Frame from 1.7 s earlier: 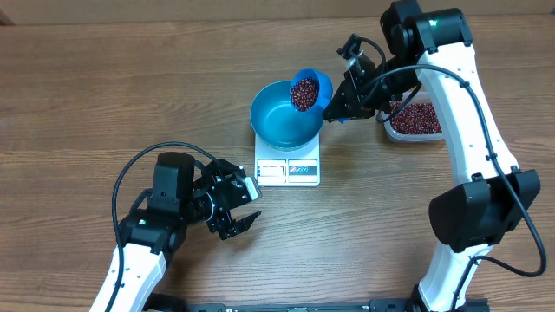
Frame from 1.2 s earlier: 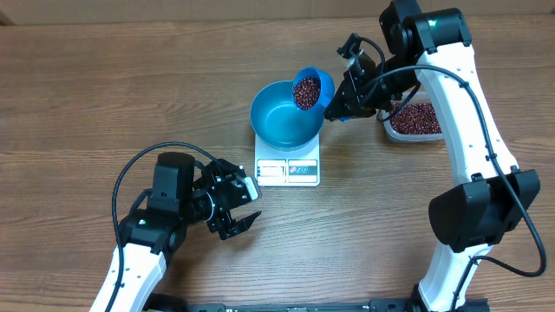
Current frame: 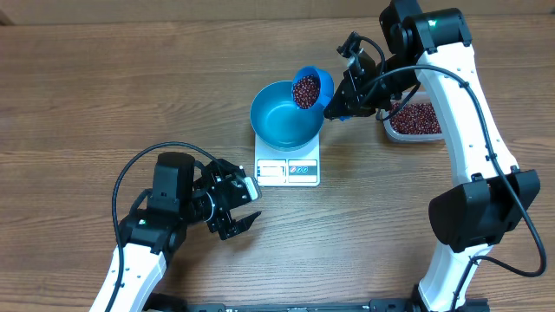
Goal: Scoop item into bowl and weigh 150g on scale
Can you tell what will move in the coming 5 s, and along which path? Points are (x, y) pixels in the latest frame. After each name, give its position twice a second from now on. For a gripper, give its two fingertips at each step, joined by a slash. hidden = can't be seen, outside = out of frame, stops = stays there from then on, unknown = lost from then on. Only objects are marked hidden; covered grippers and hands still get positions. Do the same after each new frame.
blue measuring scoop: (317, 90) (317, 90) (316, 93) (312, 99) (308, 104) (306, 105) (300, 104) (295, 104) hidden hidden hidden
robot's right gripper: (329, 115)/(329, 115) (329, 115)/(329, 115) (326, 118)/(326, 118) (316, 127)/(316, 127) (313, 128)/(313, 128) (313, 128)/(313, 128) (308, 131)/(308, 131) (305, 133)/(305, 133) (303, 132)/(303, 132) (302, 131)/(302, 131) (302, 128)/(302, 128)

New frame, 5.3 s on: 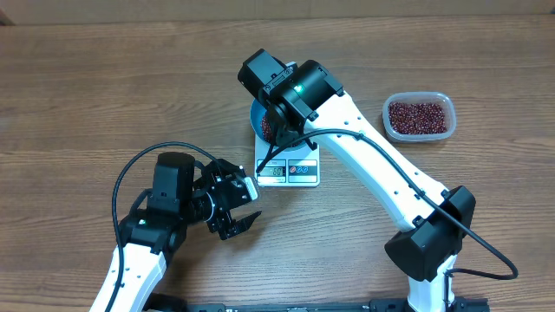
blue measuring scoop: hidden (330, 80) hidden hidden hidden hidden hidden hidden hidden (404, 120) (408, 119)
robot's right gripper: (304, 125)/(304, 125) (317, 117)/(317, 117) (398, 98)/(398, 98) (427, 121)/(427, 121) (419, 136)/(419, 136) (413, 140)/(414, 140) (413, 146)/(413, 146) (399, 145)/(399, 145) (391, 144)/(391, 144) (390, 143)/(390, 143) (392, 137)/(393, 137)

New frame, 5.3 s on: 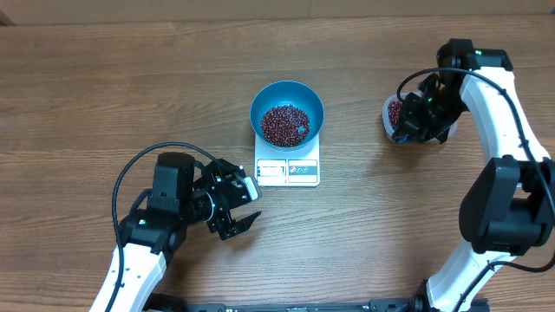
blue measuring scoop: (410, 118) (414, 117) (419, 117) (422, 117) (419, 110) (403, 87) (358, 85) (319, 96) (311, 102) (312, 101) (305, 102)
robot's right gripper: (397, 139)/(397, 139) (407, 141)/(407, 141) (416, 142)/(416, 142) (421, 139)/(421, 139) (417, 132)/(417, 132) (415, 115)/(415, 115) (359, 112)/(359, 112) (317, 128)/(317, 128) (316, 132)/(316, 132) (320, 130)/(320, 130) (308, 138)/(308, 138)

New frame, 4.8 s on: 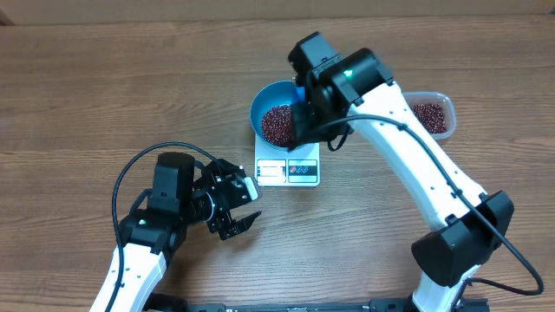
robot's right gripper: (310, 137)/(310, 137) (311, 136)/(311, 136) (315, 134)/(315, 134) (310, 136)/(310, 136) (307, 137)/(308, 137) (310, 135)/(310, 135) (314, 132)/(314, 132) (313, 128)/(313, 128) (358, 115)/(358, 115) (408, 117)/(408, 117) (413, 131)/(413, 131)

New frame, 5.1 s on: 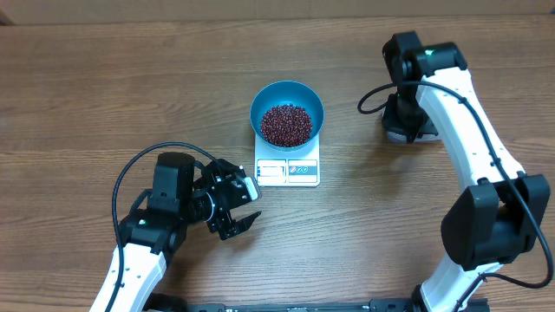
blue measuring scoop: hidden hidden hidden hidden hidden hidden (417, 116) (424, 117) (429, 114) (438, 98) (427, 82)
robot's right gripper: (411, 135)/(412, 135) (418, 130)/(418, 130) (416, 138)/(416, 138) (398, 141)/(398, 141) (388, 140)/(388, 140) (391, 132)/(391, 132) (403, 131)/(403, 131) (426, 136)/(426, 136) (428, 137)/(428, 137) (440, 117)/(441, 117) (431, 108)/(431, 108)

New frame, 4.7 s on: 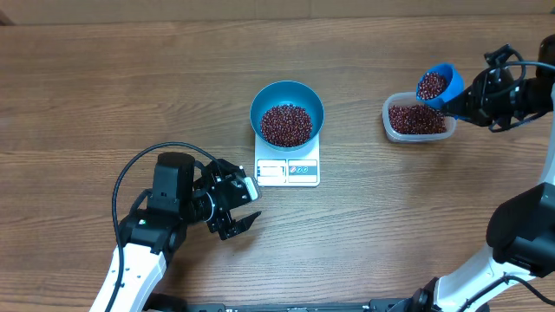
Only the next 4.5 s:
blue measuring scoop: (442, 88) (416, 78) (359, 85) (317, 93) (309, 98) stops
robot's right gripper: (443, 111)/(443, 111) (421, 104)/(421, 104) (370, 110)/(370, 110) (323, 120)/(323, 120) (318, 122)/(318, 122) (323, 119)/(324, 119) (318, 123)/(318, 123) stops

